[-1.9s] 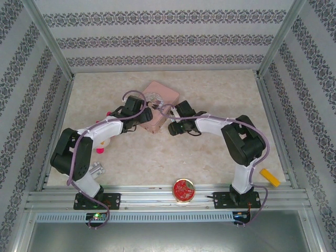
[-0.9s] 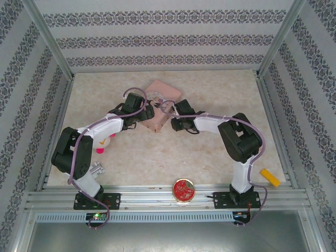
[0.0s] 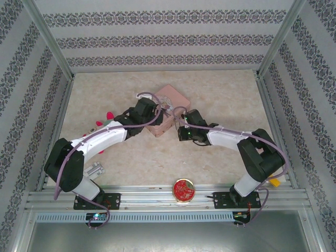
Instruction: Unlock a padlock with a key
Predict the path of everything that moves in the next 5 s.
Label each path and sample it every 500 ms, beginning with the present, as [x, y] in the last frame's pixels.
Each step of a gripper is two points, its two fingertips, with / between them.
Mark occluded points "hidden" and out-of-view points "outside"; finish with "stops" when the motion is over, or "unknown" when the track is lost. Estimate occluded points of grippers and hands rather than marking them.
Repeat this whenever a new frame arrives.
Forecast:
brass padlock: [177, 125] [178, 134] [180, 135] [179, 133] [178, 131] [178, 131] [179, 130] stops
robot's left gripper: [139, 109]/[158, 111] [151, 114]/[169, 120] [149, 118]/[167, 125] [150, 118]/[167, 125] [150, 118]/[167, 125] [150, 117]/[168, 125] [156, 113]/[173, 120] [155, 114]/[172, 121] stops
robot's right gripper: [180, 132]/[181, 132] [179, 140]/[179, 140] [180, 139]/[180, 139] [179, 137]/[179, 137] [177, 133]/[177, 133] [177, 132]/[177, 132] [178, 132]/[178, 132] stops

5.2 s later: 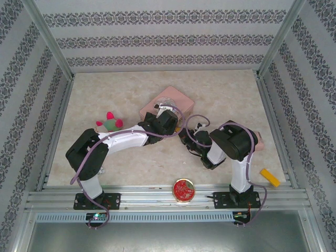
robot's right gripper: [179, 129]/[179, 129] [180, 129]/[180, 129] [180, 128]/[180, 128] [181, 127]/[181, 127] [181, 126]/[181, 126] [181, 126]/[181, 126] [181, 126]/[181, 126] [182, 125]/[182, 125] [182, 124]/[182, 125] [183, 122]/[183, 122] [184, 122]/[184, 122]

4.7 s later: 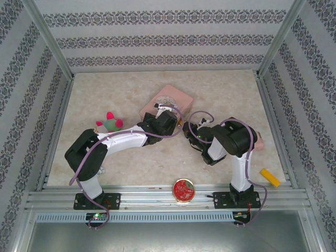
pink tin box: [166, 110] [167, 110] [169, 110] [173, 110] [174, 110] [176, 110] [178, 110] [182, 108] [186, 108] [187, 109] [188, 109]
brass padlock: [181, 123] [181, 123] [183, 122] [187, 122] [188, 122] [189, 123] [191, 124] [194, 123] [197, 123] stops
robot's left gripper: [152, 115]/[170, 121] [152, 115]/[169, 122] [152, 116]/[170, 122] [153, 116]/[170, 122] [152, 115]/[170, 123] [161, 119]/[176, 130] [162, 119]/[175, 130] [161, 120]/[174, 130] [160, 121]/[172, 130] [163, 116]/[177, 126] [175, 118]/[187, 129]
robot's right gripper: [183, 122]/[183, 122] [184, 122]/[184, 122] [184, 122]/[184, 122] [188, 125]/[188, 125] [189, 126]/[189, 126] [190, 126]/[191, 127] [191, 128]/[191, 128] [194, 126]/[194, 126] [197, 123]/[197, 124] [200, 126]/[200, 126] [200, 126]/[200, 126]

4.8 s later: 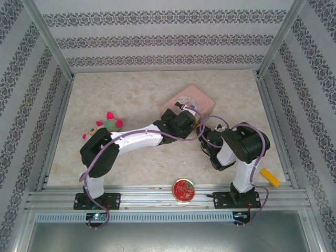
brass padlock: [198, 124] [200, 125] [202, 126] [200, 125] [208, 123] [220, 122] [230, 126] [228, 129] [218, 137] [217, 138] [215, 139]
robot's left gripper: [172, 112]/[187, 124] [178, 122]/[185, 129] [178, 124]/[184, 130] [176, 123]/[182, 129] [178, 125]/[184, 130] [174, 126]/[179, 130] [153, 128]/[161, 134] [147, 117]/[165, 124] [155, 119]/[172, 128] [154, 121]/[171, 130] [152, 119]/[169, 126]
robot's right gripper: [200, 126]/[200, 126] [202, 125]/[202, 125] [203, 128]/[203, 128] [201, 127]/[201, 127] [203, 125]/[203, 125] [215, 118]/[215, 118] [218, 128]/[218, 128] [228, 135]/[228, 135] [214, 138]/[214, 138] [209, 141]/[211, 142] [219, 127]/[227, 130]

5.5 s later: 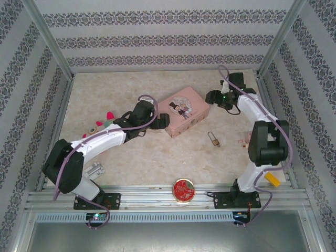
pink tin box: [182, 112] [179, 113] [176, 113] stops
robot's left gripper: [149, 116]/[167, 117] [157, 121]/[170, 120] [153, 114]/[165, 113] [137, 110]/[155, 110] [97, 117]/[118, 115] [87, 122]/[107, 120] [98, 119]/[117, 120] [97, 113]/[115, 113] stops
robot's right gripper: [208, 99]/[218, 103] [197, 102]/[204, 104] [193, 114]/[201, 116] [201, 115]/[217, 121] [225, 122]/[245, 128] [230, 128]/[250, 133] [235, 128]/[254, 134] [229, 128]/[248, 132] [221, 119]/[239, 120] [217, 111]/[235, 111] [217, 112]/[234, 112]

